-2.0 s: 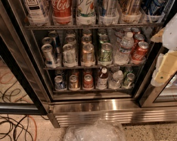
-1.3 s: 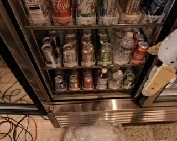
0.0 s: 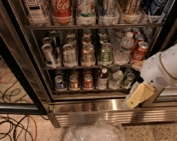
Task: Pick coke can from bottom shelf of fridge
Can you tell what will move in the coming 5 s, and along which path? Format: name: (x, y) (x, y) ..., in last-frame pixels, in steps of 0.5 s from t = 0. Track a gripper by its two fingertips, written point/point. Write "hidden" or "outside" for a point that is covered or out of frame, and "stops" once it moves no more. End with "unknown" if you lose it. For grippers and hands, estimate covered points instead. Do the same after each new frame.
robot gripper: (124, 107)/(132, 66) (118, 111)/(129, 71) (112, 115)/(125, 77) (108, 114)/(124, 77) (103, 112)/(122, 78) (100, 110)/(122, 78) (99, 110)/(123, 81) (98, 109)/(125, 84) (96, 111)/(124, 89) (95, 113)/(122, 92) (94, 112)/(122, 93)

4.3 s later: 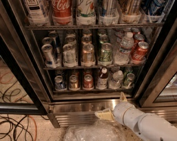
robot gripper: (95, 113)/(122, 92) (95, 113)/(122, 92) (93, 112)/(121, 93) (89, 108)/(118, 94) (87, 106)/(116, 94) (86, 107)/(114, 95) (86, 110)/(113, 97) (84, 111)/(110, 97) (82, 111)/(108, 97) (80, 110)/(107, 97) (77, 108)/(104, 96)

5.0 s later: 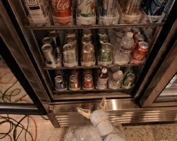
robot gripper: (77, 108)/(104, 96) (72, 105)/(100, 95) (72, 105)/(99, 94) (70, 103)/(96, 92) (70, 99)/(97, 89) (72, 96)/(98, 88) (74, 94)/(95, 87) (75, 93)/(94, 87) (76, 92)/(94, 86) (76, 90)/(94, 84) (76, 88)/(94, 82)

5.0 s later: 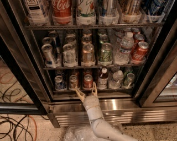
robot gripper: (76, 88)/(94, 82) (78, 83)/(95, 79) (80, 81)/(95, 78) (81, 80)/(94, 78) (82, 80)/(93, 78) (82, 79)/(93, 78) (81, 78)/(93, 76) (81, 76)/(94, 74) (82, 76)/(94, 74) (81, 79)/(93, 76) (80, 83)/(92, 79)

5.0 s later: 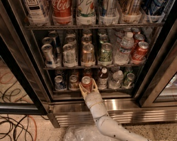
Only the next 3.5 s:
red coke can: (87, 84) (87, 87) (88, 90) (88, 93) (88, 96) (87, 97) (86, 99) (81, 107)
red coke can: (88, 75) (88, 75) (88, 76) (88, 76) (88, 77) (88, 78) stops
robot gripper: (80, 83)/(92, 79) (80, 86)/(93, 82) (81, 90)/(94, 84) (81, 94)/(94, 87) (81, 97)/(94, 89) (80, 99)/(93, 90) (78, 101)/(92, 91) (73, 112)/(84, 99)

